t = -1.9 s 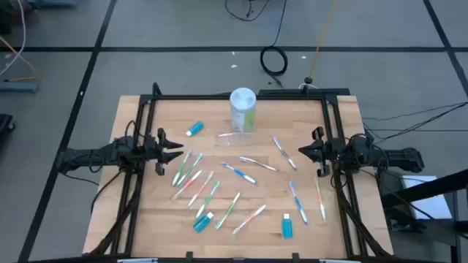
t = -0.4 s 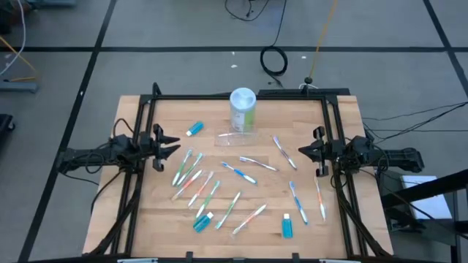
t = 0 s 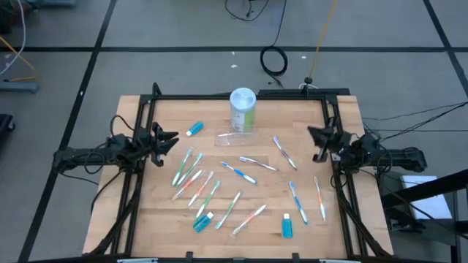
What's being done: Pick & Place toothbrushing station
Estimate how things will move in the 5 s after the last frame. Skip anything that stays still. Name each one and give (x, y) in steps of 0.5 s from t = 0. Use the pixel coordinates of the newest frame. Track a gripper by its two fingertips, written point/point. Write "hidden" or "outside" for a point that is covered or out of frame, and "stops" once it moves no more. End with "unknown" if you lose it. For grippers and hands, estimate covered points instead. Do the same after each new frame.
green toothbrush: (182, 167) (182, 167) (182, 167) (182, 167) (182, 167) (181, 167) (180, 167) (185, 157) (194, 140) (203, 123) (208, 120)
green toothbrush: (189, 169) (189, 169) (189, 169) (189, 169) (189, 169) (189, 169) (189, 169) (193, 165) (199, 157) (204, 149) (205, 148)
robot's left gripper: (179, 133)/(179, 139) (187, 133)/(188, 138) (189, 144)/(192, 148) (188, 147)/(192, 151) (183, 147)/(191, 153) (186, 152)/(192, 156) (185, 154)/(191, 158) (187, 154)/(189, 154) (197, 147)/(198, 147) (208, 114)/(209, 115) (218, 105)/(220, 106)
robot's right gripper: (305, 130)/(305, 130) (297, 132)/(297, 132) (290, 136)/(290, 136) stops

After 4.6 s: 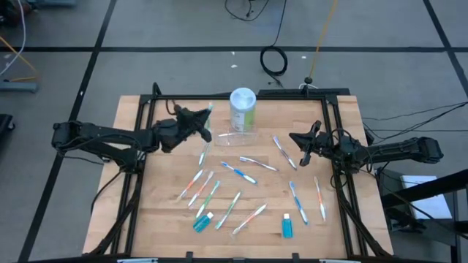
green toothbrush: (205, 119) (209, 120) (214, 121) (218, 121) (219, 123) (222, 125) stops
robot's left gripper: (210, 108)/(211, 109) (219, 105)/(220, 106) (221, 107)/(222, 108) (219, 112)/(221, 113) (216, 111)/(222, 115) (214, 112)/(219, 117) (209, 126)/(213, 131) stops
robot's right gripper: (289, 137)/(289, 137) (289, 137)/(289, 137) (289, 137)/(289, 137) (289, 137)/(289, 137) (289, 137)/(289, 137) (289, 137)/(289, 137) (281, 144)/(281, 144) (267, 150)/(268, 147) (274, 145)/(279, 139) (274, 143)/(276, 140) (268, 137)/(269, 137)

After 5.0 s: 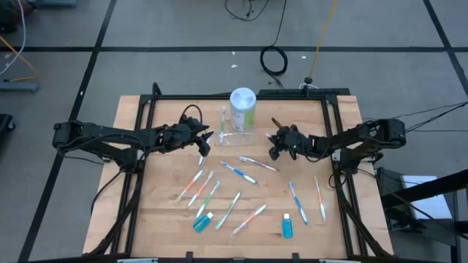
purple toothbrush: (280, 146) (269, 138) (259, 131) (245, 125) stops
robot's left gripper: (210, 127)/(214, 132) (210, 127)/(214, 132) (211, 125)/(215, 130) (212, 125)/(216, 131) (212, 126)/(216, 132) (212, 130)/(216, 135) (213, 131)/(216, 137) (213, 133)/(216, 139) (214, 135)/(217, 141) (203, 139)/(208, 144) (200, 138)/(204, 142)
robot's right gripper: (268, 137)/(269, 137) (263, 126)/(263, 125) (254, 123)/(255, 122) (237, 116)/(237, 115) (231, 119)/(232, 118) (232, 119)/(234, 116) (232, 120)/(236, 115) (249, 125)/(252, 119) (268, 147)/(270, 141) (271, 150)/(273, 144) (272, 150)/(274, 145)

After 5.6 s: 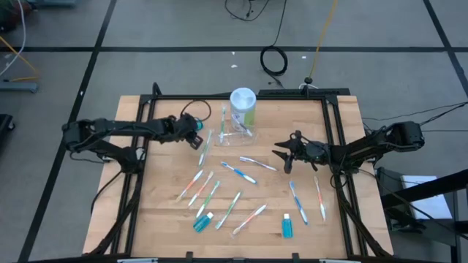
small blue mouthwash bottle: (195, 129) (195, 129) (195, 129) (197, 130) (202, 129) (216, 127) (238, 127) hidden hidden hidden (235, 140)
robot's left gripper: (191, 129)/(195, 133) (187, 131)/(191, 135) (188, 132)/(192, 137) (191, 132)/(193, 135) (200, 136)/(202, 140) (209, 129)/(211, 134) (228, 122)/(226, 125) (231, 128)/(227, 129) (233, 129)/(229, 130) (241, 130)/(235, 132) (243, 128)/(239, 132)

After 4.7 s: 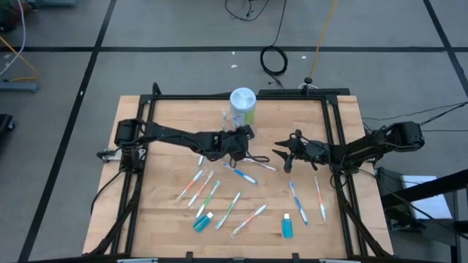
green toothbrush: (205, 148) (205, 148) (205, 148) (205, 148) (205, 148) (205, 147) (202, 146) (203, 145) (204, 133) (206, 124) (214, 128)
robot's left gripper: (245, 129)/(240, 132) (234, 123)/(232, 131) (198, 122)/(200, 129) (196, 129)/(200, 133) (205, 131)/(210, 134) (208, 131)/(213, 134) (209, 133)/(212, 135) (211, 131)/(212, 131) (210, 119)/(210, 119) (210, 116)/(210, 116) (215, 117)/(215, 117)

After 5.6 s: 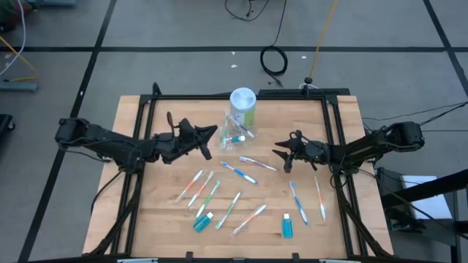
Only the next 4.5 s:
purple toothbrush: (259, 164) (259, 164) (259, 164) (259, 164) (259, 164) (258, 163) (260, 165) (253, 149) (247, 128) (244, 122)
robot's left gripper: (217, 126)/(217, 126) (214, 123)/(214, 124) (196, 124)/(201, 129) stops
robot's right gripper: (272, 150)/(274, 144) (272, 150)/(274, 145) (270, 154)/(271, 148) (256, 162)/(258, 152) (247, 162)/(249, 154) (249, 163)/(250, 157) (249, 161)/(249, 160) (244, 143)/(244, 142) (242, 120)/(242, 119) (242, 109)/(243, 109)

